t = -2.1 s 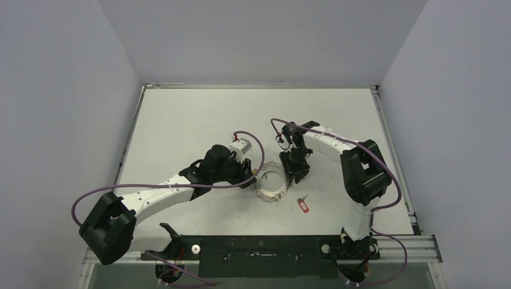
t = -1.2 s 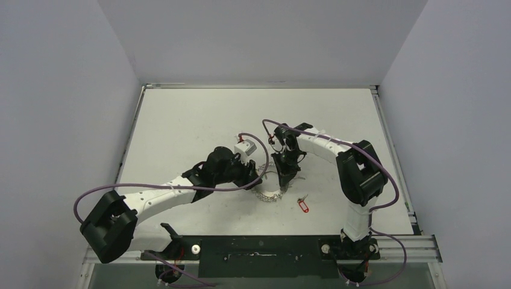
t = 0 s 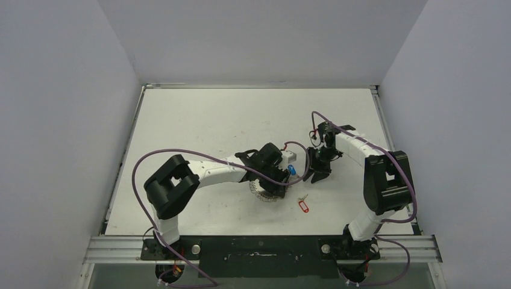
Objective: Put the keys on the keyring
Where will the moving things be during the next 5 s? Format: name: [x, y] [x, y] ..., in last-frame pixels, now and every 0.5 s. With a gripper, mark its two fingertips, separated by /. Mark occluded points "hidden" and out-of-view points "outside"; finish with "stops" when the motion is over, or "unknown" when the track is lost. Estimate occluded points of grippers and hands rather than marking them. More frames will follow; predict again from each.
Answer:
large metal keyring with colored tags: [270, 182] [270, 182] [270, 182] [270, 182] [271, 183] [271, 184] [268, 178] [265, 176] [260, 184] stops
robot's left gripper: [277, 191]/[283, 196] [281, 190]/[287, 194] [278, 193]/[283, 196] [281, 193]/[285, 196] [282, 193]/[285, 195] [282, 192]/[284, 193] [275, 185]/[276, 185] [263, 169]/[264, 171] [256, 169]/[257, 170] stops
robot's right gripper: [304, 180]/[311, 182] [304, 182]/[311, 184] [304, 182]/[311, 184] [303, 182]/[311, 184] [303, 182]/[310, 184] [303, 181]/[310, 183] [300, 172]/[311, 174] [281, 149]/[297, 149] [266, 160]/[273, 145] [257, 174]/[258, 164] [259, 177]/[259, 170]

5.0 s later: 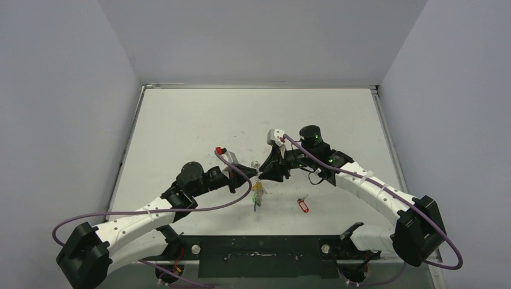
robot's left gripper: [256, 170]/[257, 171] [257, 170]/[258, 172] [254, 167]/[256, 173] [253, 161]/[257, 172] [264, 170]/[265, 176] [266, 171]/[267, 173] [258, 166]/[258, 168] [255, 160]/[256, 162] [255, 160]/[256, 162] [255, 160]/[256, 162] [239, 147]/[250, 171]
robot's right gripper: [259, 177]/[259, 170] [258, 176]/[258, 174] [260, 173]/[260, 171] [267, 176]/[267, 174] [267, 177]/[268, 175] [268, 174]/[269, 170] [270, 170]/[274, 149] [260, 158]/[261, 148] [257, 163]/[257, 155] [256, 163]/[256, 160] [263, 168]/[263, 166]

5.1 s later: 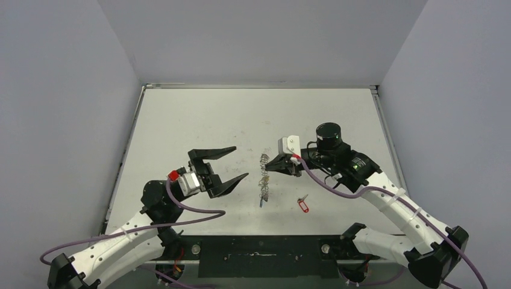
large metal keyring with colored tags: [264, 177] [272, 176] [282, 168] [292, 160] [302, 151] [313, 156] stops
robot's left gripper: [236, 147]/[248, 171] [227, 146]/[241, 169] [224, 149]/[239, 171] [244, 164]/[251, 182] [282, 188]/[281, 201] [303, 192]/[301, 199] [303, 197]/[299, 203] stops
robot's right gripper: [265, 168]/[265, 166] [274, 164]/[273, 161] [275, 161]/[275, 159] [289, 136]/[290, 135] [309, 136]/[311, 136] [315, 143]/[316, 143] stops

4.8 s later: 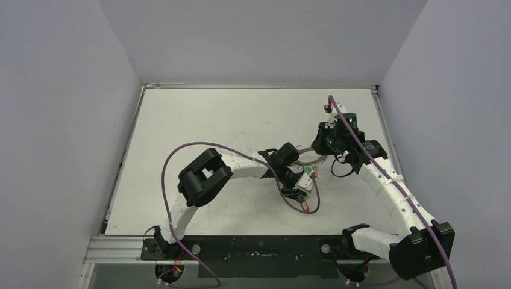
large metal keyring with colored tags: [310, 156] [310, 156] [308, 157] [307, 157] [307, 157] [307, 158] [304, 158] [296, 160] [294, 163] stops
key with red tag: [304, 204] [312, 202] [316, 202] [316, 201] [315, 200] [299, 205] [281, 203] [273, 200] [273, 201] hidden hidden
robot's left gripper: [306, 197]/[303, 202] [304, 197]/[303, 200] [299, 196]/[297, 201] [318, 200]/[315, 209] [317, 197]/[316, 201] [302, 205]/[302, 206] [285, 199]/[285, 200] [264, 179]/[264, 181] [267, 187]/[267, 197] [281, 199]/[276, 208] [276, 208]/[271, 213]
robot's right gripper: [313, 146]/[315, 145] [312, 145]/[314, 145] [312, 145]/[314, 145] [311, 146]/[313, 146] [310, 146]/[312, 146] [310, 146]/[312, 146] [307, 148]/[309, 147] [298, 148]/[299, 147] [297, 150]/[299, 149] [301, 152]/[302, 152] [302, 153]/[303, 152]

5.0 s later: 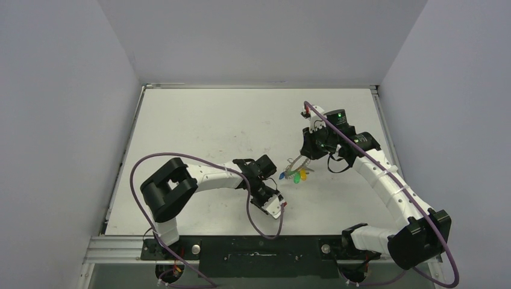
robot's left gripper: [276, 208]/[271, 213] [279, 205]/[274, 211] [277, 207]/[273, 211] [275, 206]/[274, 207] [270, 202]/[269, 205] [276, 200]/[274, 207] [272, 202]/[270, 212] [273, 203]/[272, 212] [274, 205]/[274, 207] [270, 193]/[270, 195] [264, 189]/[268, 200]

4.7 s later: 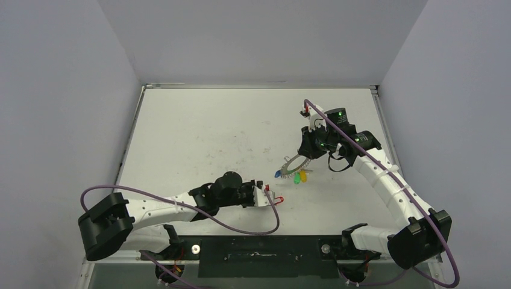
large metal keyring with colored tags: [295, 164] [295, 164] [296, 165] [296, 165] [291, 164] [281, 169] [269, 179] [263, 183] [260, 184] stops
key with red tag: [276, 200] [275, 200] [276, 200] [274, 199] [258, 187] hidden hidden hidden [258, 184] hidden hidden
robot's left gripper: [266, 188]/[267, 195] [263, 192]/[269, 202] [266, 198]/[270, 206] [270, 200]/[271, 201] [259, 183]/[259, 184] [244, 171]/[245, 173] [244, 174]/[244, 176] [259, 175]/[260, 177] [255, 175]/[256, 177] stops
robot's right gripper: [299, 152]/[301, 151] [299, 153]/[301, 152] [299, 153]/[301, 152] [300, 153]/[301, 153] [298, 149]/[300, 148] [273, 165]/[274, 163] [266, 173]/[266, 171] [261, 176]/[261, 174] stops

